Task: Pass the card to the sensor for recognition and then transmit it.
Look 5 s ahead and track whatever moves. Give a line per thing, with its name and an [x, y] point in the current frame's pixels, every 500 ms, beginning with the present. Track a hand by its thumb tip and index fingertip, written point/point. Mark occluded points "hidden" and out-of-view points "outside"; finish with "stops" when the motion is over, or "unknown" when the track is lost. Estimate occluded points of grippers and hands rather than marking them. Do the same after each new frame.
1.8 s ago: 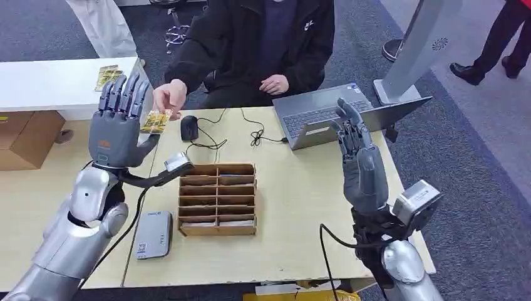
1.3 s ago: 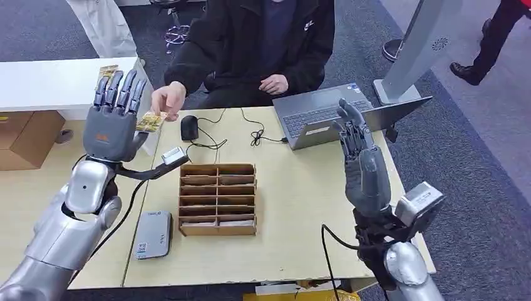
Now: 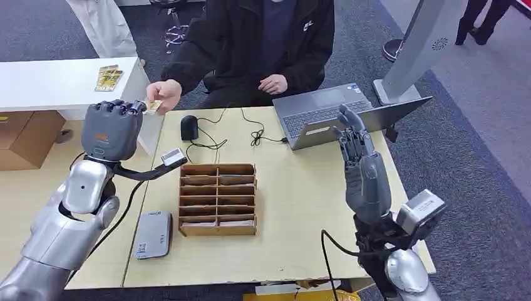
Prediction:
yellow card: [152, 106] [152, 101] [152, 104] [146, 121] [142, 126] [135, 121] [130, 126] [128, 145] [126, 165] [123, 182] [119, 196]
left robot hand: [139, 115]/[144, 107] [140, 117]/[145, 94] [143, 131]/[143, 83] [142, 133]/[142, 85] [139, 134]/[142, 86] [137, 125]/[140, 102] [133, 127]/[135, 119] [127, 146]/[127, 138] [121, 165]/[118, 157] [115, 182]/[110, 174] [111, 197]/[105, 191]
right robot hand: [368, 139]/[342, 106] [368, 139]/[342, 106] [368, 140]/[344, 106] [369, 140]/[344, 106] [369, 140]/[344, 106] [369, 141]/[344, 107] [372, 141]/[346, 107] [378, 141]/[354, 108] [384, 141]/[361, 108] [387, 141]/[364, 108] [383, 138]/[361, 107]
human hand on the left: [160, 96]/[151, 102] [160, 92]/[150, 98] [161, 97]/[155, 102] [157, 107]/[149, 115] [155, 111]/[144, 119] [149, 106]/[139, 112] [152, 105]/[144, 110] [170, 110]/[161, 118] [187, 116]/[177, 125] [198, 120]/[188, 130] [200, 122]/[189, 132]

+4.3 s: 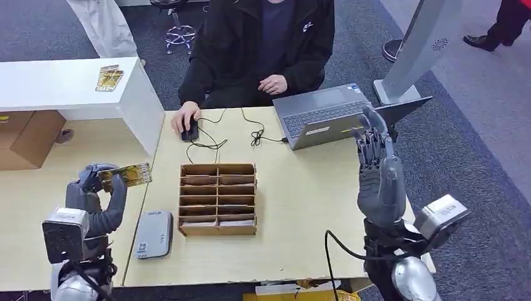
yellow card: [124, 176] [120, 190] [116, 205] [115, 215] [111, 219] [117, 227] [119, 229] [124, 232] [128, 235] [130, 240] [132, 244]
left robot hand: [117, 176]/[113, 168] [112, 191]/[107, 184] [108, 205]/[101, 201] [108, 216]/[102, 212] [103, 222]/[95, 218] [109, 230]/[102, 226] [112, 231]/[104, 228] [118, 232]/[110, 229] [122, 235]/[114, 231] [124, 239]/[116, 236] [127, 244]/[118, 240]
right robot hand: [388, 141]/[366, 108] [384, 139]/[362, 107] [381, 137]/[358, 106] [376, 136]/[354, 106] [374, 136]/[353, 106] stops

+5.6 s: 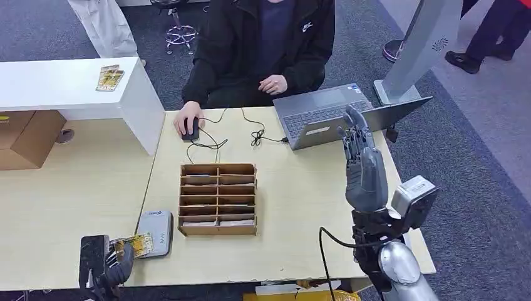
yellow card: [133, 246] [136, 237] [130, 236] [133, 235] [136, 235] [144, 232] [147, 233] [147, 235] [147, 230] [148, 221] [143, 205]
left robot hand: [128, 244]/[119, 241] [129, 236]/[120, 234] [124, 234]/[115, 232] [126, 233]/[118, 230] [129, 231]/[121, 229] [139, 230]/[131, 227] [142, 231]/[134, 227] [141, 231]/[134, 226] [142, 226]/[134, 221] [143, 218]/[133, 213] [135, 201]/[127, 195]
right robot hand: [369, 136]/[348, 106] [368, 136]/[347, 106] [363, 136]/[343, 106] [363, 136]/[342, 107] [362, 136]/[341, 107] [360, 136]/[339, 108] [357, 137]/[336, 108] [356, 137]/[334, 108] [356, 137]/[334, 108] [357, 137]/[335, 108] [360, 137]/[339, 108]

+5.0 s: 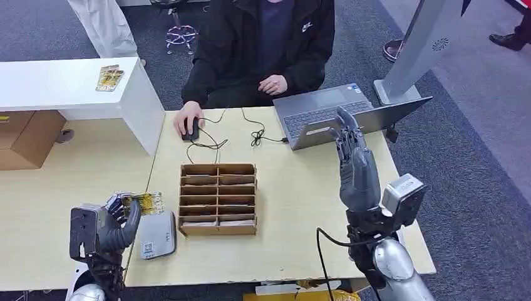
yellow card: [143, 205] [124, 170] [107, 127] [115, 96] [137, 91] [143, 87] [109, 57] [83, 58] [85, 66] [87, 73] [88, 75]
left robot hand: [135, 201]/[127, 195] [118, 170]/[113, 161] [103, 126]/[100, 118] [114, 98]/[115, 90] [137, 95]/[140, 86] [147, 107]/[151, 60] [155, 116]/[144, 61] [165, 133]/[139, 76] [172, 147]/[159, 90] [179, 161]/[179, 104] [179, 169]/[186, 114]
right robot hand: [360, 137]/[339, 108] [359, 137]/[339, 108] [360, 134]/[337, 104] [355, 132]/[330, 102] [352, 133]/[327, 103] [351, 135]/[325, 105] [350, 136]/[324, 107] [353, 139]/[329, 110] [358, 140]/[333, 111] [363, 142]/[338, 112] [365, 143]/[339, 113]
human hand on the left: [202, 126]/[190, 134] [202, 126]/[190, 134] [183, 105]/[182, 118] [135, 84]/[135, 99] [144, 86]/[143, 95] [147, 85]/[146, 92] [112, 51]/[100, 48] [86, 47]/[71, 47] [116, 40]/[106, 43] [147, 33]/[141, 39] [169, 63]/[162, 69]

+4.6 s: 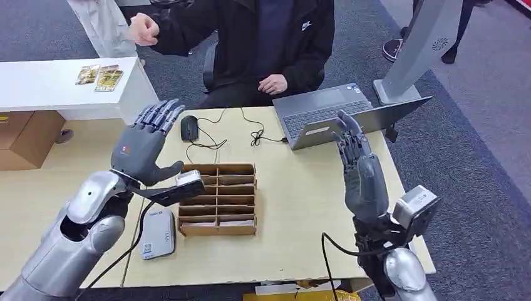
left robot hand: [181, 164]/[183, 107] [178, 171]/[186, 116] [176, 177]/[189, 124] [178, 180]/[192, 130] [183, 180]/[194, 133] [186, 179]/[195, 136] [186, 177]/[197, 145] [188, 175]/[197, 151] [189, 177]/[201, 148] [194, 183]/[206, 149] [195, 185]/[207, 153]
human hand on the left: [153, 32]/[148, 38] [173, 70]/[166, 77] [194, 109]/[184, 115] [201, 122]/[190, 128] stops

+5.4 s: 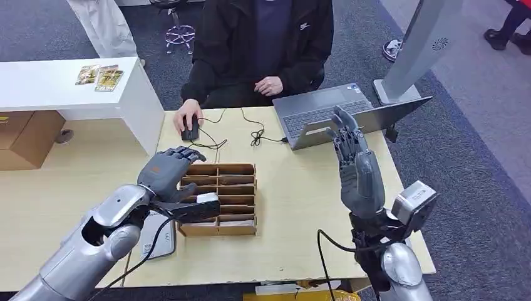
brownish card: [198, 180] [198, 180] [198, 180] [198, 180] [198, 180] [195, 176] [195, 176] [196, 176] [197, 173] [197, 170] [190, 159]
left robot hand: [195, 185]/[205, 160] [193, 184]/[203, 158] [192, 182]/[202, 157] [193, 182]/[202, 158] [194, 180]/[201, 162] [194, 175]/[197, 166] [194, 175]/[197, 167] [195, 174]/[197, 166] [194, 170]/[195, 163] [188, 167]/[189, 161] [178, 158]/[180, 152]
right robot hand: [362, 137]/[336, 107] [361, 136]/[336, 106] [360, 136]/[335, 105] [359, 135]/[334, 105] [358, 135]/[333, 105] [358, 135]/[332, 106] [358, 135]/[332, 106] [358, 135]/[333, 106] [359, 135]/[334, 106] [364, 135]/[340, 106] [369, 136]/[347, 106]

